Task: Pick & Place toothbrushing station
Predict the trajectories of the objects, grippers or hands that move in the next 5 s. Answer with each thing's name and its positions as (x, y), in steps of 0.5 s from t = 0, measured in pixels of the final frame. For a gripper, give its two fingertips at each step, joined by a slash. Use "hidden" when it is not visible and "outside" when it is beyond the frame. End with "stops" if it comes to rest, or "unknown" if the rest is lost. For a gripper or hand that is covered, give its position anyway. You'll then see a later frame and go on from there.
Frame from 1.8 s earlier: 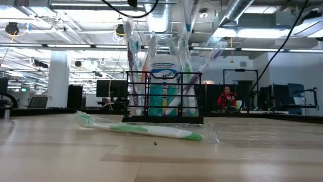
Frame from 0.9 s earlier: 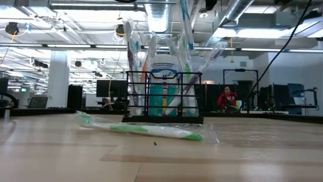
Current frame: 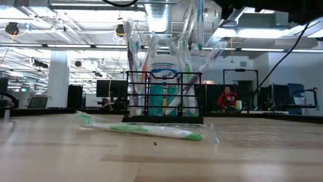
blue wrapped toothbrush: (200, 13) (195, 25) (186, 38) (194, 46) (194, 61) (191, 75) stops
robot's right gripper: outside (194, 1)/(194, 1) (183, 19)/(183, 19) (189, 27)/(189, 27) (191, 40)/(191, 40) (187, 54)/(187, 54) (187, 52)/(187, 54) (189, 39)/(189, 45) (203, 9)/(200, 18) outside (168, 15)/(165, 25)

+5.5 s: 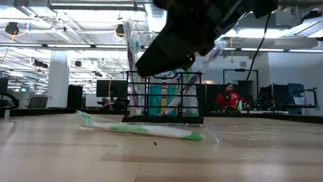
green wrapped toothbrush: (142, 129) (142, 129) (142, 129) (142, 129) (142, 129) (138, 130) (132, 122) (126, 112) (122, 120) (122, 128) (122, 128)
robot's right gripper: (139, 65)/(140, 70) (132, 71)/(134, 76) (129, 75)/(131, 79) (123, 86)/(127, 90) (120, 105)/(124, 107) (129, 120)/(132, 120) (136, 126)/(139, 126) (138, 112)/(138, 112) (134, 92)/(134, 92) (136, 92)/(136, 92) (118, 88)/(121, 89)

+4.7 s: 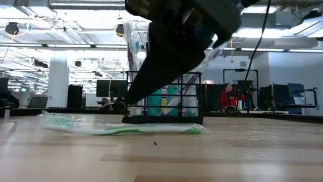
green wrapped toothbrush: (122, 128) (122, 128) (122, 128) (121, 128) (123, 115) (131, 80) (140, 45) (156, 34) (226, 2) (215, 2) (204, 3)
robot's right gripper: (127, 95)/(128, 95) (116, 87)/(120, 89) (104, 101)/(108, 102) (97, 126)/(102, 124) (105, 132)/(106, 131) (104, 85)/(104, 85) (118, 34)/(118, 34) (132, 22)/(132, 22) outside outside outside

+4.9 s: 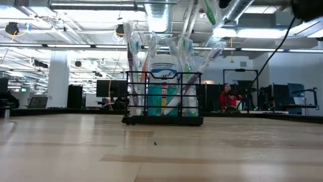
green wrapped toothbrush: (206, 3) (193, 7) (184, 10) (180, 15) (178, 28) (180, 38) (180, 42) (180, 46) (180, 51) (181, 56) (181, 59)
robot's right gripper: outside outside outside outside (173, 7)/(173, 7) (176, 20)/(176, 20) (175, 23)/(175, 23) (174, 24)/(174, 24) (174, 30)/(174, 30) (174, 33)/(174, 33) (175, 38)/(175, 38)

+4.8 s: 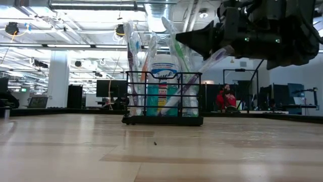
green wrapped toothbrush: (182, 59) (179, 59) (175, 59) (172, 55) (172, 55) (172, 55) (172, 56) stops
robot's left gripper: outside outside outside outside outside (144, 2)/(145, 1) (146, 18)/(148, 17) (151, 21)/(153, 19) (160, 21)/(162, 18) (163, 1)/outside outside
robot's right gripper: (175, 38)/(175, 38) (175, 40)/(175, 40) (175, 39)/(175, 40) (179, 27)/(179, 32) (191, 10)/(189, 15) (193, 15)/(191, 20) (193, 16)/(191, 21) (193, 17)/(191, 22) (193, 17)/(191, 22) (173, 16)/(173, 20) (154, 24)/(155, 26)

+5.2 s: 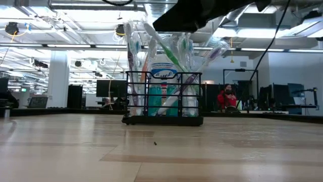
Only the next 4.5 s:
green wrapped toothbrush: (173, 59) (173, 59) (175, 58) (176, 57) (181, 58) (188, 60) (193, 62) (194, 66) (195, 68) (195, 71)
robot's right gripper: (154, 25)/(155, 27) (154, 33)/(155, 35) (156, 40)/(157, 40) (159, 37)/(159, 37) (175, 24)/(175, 24) (192, 34)/(192, 34) (195, 37)/(195, 37) (195, 41)/(195, 41) (198, 47)/(198, 47) (198, 45)/(198, 45)

